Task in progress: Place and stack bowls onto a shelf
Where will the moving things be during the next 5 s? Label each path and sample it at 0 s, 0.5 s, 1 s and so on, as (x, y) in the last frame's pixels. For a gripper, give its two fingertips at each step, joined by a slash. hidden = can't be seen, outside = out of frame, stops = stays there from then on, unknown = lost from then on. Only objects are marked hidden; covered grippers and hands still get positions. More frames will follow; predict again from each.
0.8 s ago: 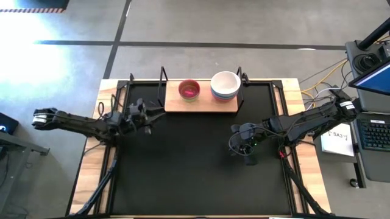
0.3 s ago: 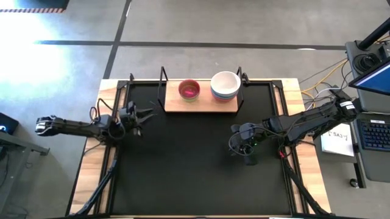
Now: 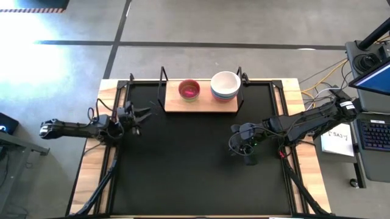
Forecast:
right gripper: (231, 156)/(229, 150) (231, 156)/(229, 150) (231, 156)/(229, 150) (231, 156)/(229, 150) (231, 156)/(229, 150) (231, 152)/(229, 147) (239, 143)/(237, 137) (248, 131)/(247, 125) (252, 120)/(253, 114) (255, 108)/(257, 102) (255, 105)/(257, 100)

